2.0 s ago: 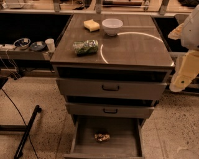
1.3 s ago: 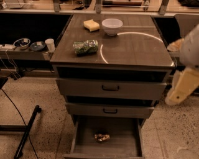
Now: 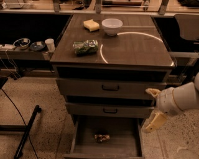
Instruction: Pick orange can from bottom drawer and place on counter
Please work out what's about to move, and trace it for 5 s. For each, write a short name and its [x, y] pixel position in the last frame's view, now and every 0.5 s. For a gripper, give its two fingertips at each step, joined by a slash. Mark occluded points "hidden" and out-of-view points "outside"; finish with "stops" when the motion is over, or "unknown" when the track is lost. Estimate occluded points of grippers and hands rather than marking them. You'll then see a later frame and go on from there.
robot gripper: [146, 90]/[144, 131] [143, 98]/[141, 136] [138, 103]/[136, 139] [132, 107]/[129, 141] [127, 112]/[123, 142] [124, 109]/[120, 138] [118, 118]/[116, 147] [116, 124]/[114, 152] [114, 130]/[111, 157] [113, 126]/[108, 152] [110, 125]/[104, 150]

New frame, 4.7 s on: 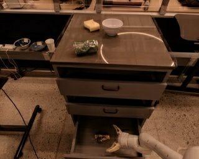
orange can: [102, 137] [102, 137] [101, 137] [101, 138] [101, 137] [104, 136] [111, 136] [118, 137] [120, 136] [122, 132] [125, 128]
robot gripper: [113, 125]/[107, 151] [109, 124]/[103, 150] [105, 127]/[101, 147] [102, 131]/[99, 144] [102, 133]/[100, 143] [105, 132]/[103, 143] [111, 131]/[109, 143] [118, 132]/[115, 145] [120, 129]/[117, 143] [122, 125]/[120, 140] [126, 120]/[125, 136]

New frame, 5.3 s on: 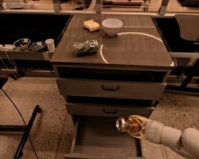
orange can: [128, 125] [130, 119] [135, 105] [139, 77] [146, 58] [144, 53] [143, 48] [140, 40] [140, 32] [137, 31] [134, 39]
robot gripper: [130, 116]/[129, 134] [132, 110]/[131, 127] [136, 96]/[137, 114] [140, 68]/[142, 86] [147, 50]/[147, 67] [147, 45]/[148, 63] [147, 40]/[148, 59] [146, 34]/[143, 51] [147, 27]/[142, 44] [144, 27]/[138, 42] [142, 31]/[134, 49]

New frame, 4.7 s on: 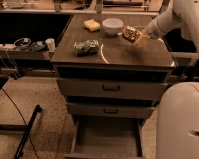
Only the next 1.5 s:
orange can: [133, 35] [134, 40] [135, 42] [135, 42]
robot gripper: [141, 32]/[134, 46] [142, 31]/[133, 50] [149, 27]/[139, 52] [156, 25]/[144, 53]

